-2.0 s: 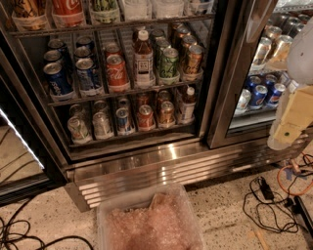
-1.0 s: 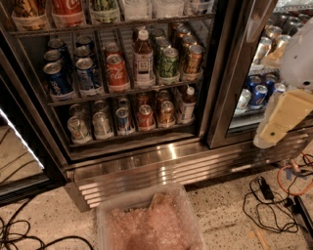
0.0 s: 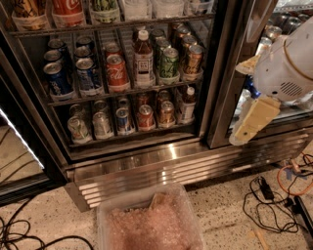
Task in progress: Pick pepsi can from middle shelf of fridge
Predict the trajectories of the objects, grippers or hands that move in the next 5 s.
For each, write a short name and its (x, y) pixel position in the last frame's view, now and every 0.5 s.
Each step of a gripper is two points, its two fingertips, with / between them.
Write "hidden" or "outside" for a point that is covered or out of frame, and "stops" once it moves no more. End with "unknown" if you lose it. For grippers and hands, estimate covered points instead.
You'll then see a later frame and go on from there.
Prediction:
robot gripper: (233, 142)/(237, 68) (221, 140)/(226, 69) (209, 137)/(215, 69) (198, 136)/(204, 71) (187, 139)/(192, 75) (176, 141)/(181, 79) (168, 145)/(172, 83) (160, 151)/(165, 90) (155, 151)/(160, 92) (147, 148)/(153, 90) (134, 145)/(142, 88)

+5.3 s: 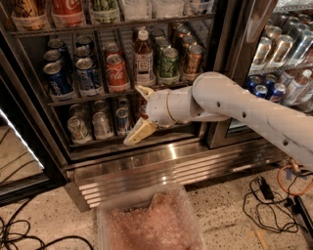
robot gripper: (125, 143)/(135, 87) (120, 143)/(130, 87) (111, 144)/(121, 89) (102, 144)/(112, 88) (92, 144)/(107, 87) (91, 143)/(108, 87) (86, 138)/(105, 85) (80, 132)/(102, 82) (77, 129)/(100, 78) (73, 125)/(98, 74) (72, 125)/(99, 78)

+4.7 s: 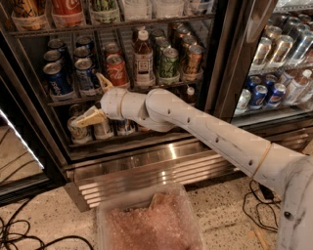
robot gripper: (72, 124)/(97, 73) (73, 124)/(101, 79) (71, 121)/(103, 79) (69, 119)/(102, 77) (67, 114)/(102, 74) (67, 111)/(100, 71) (64, 106)/(98, 67) (65, 102)/(97, 68) (72, 88)/(95, 69) (73, 86)/(93, 69) (74, 85)/(93, 69)

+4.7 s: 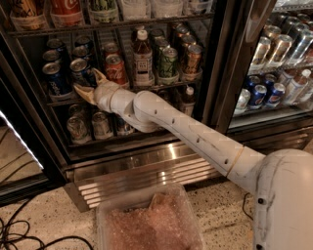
blue pepsi can: (85, 75) (85, 75) (84, 74) (81, 71) (78, 69) (80, 77) (82, 81) (83, 83) (84, 86) (88, 95) (95, 104)
blue pepsi can: (86, 64) (86, 64) (86, 64) (86, 64) (86, 65) (87, 70) (87, 73) (88, 74) stops
blue pepsi can: (87, 52) (87, 52) (87, 52) (87, 52) (87, 54) (87, 57) (88, 60) stops
robot gripper: (74, 85)/(93, 69) (74, 85)/(93, 69) (73, 84)/(92, 67) (71, 82)/(90, 63) (68, 80)/(87, 62) (70, 89)/(89, 69) (72, 94)/(90, 73) (73, 96)/(91, 74) (74, 99)/(92, 78) (78, 108)/(96, 86) (85, 117)/(102, 95)

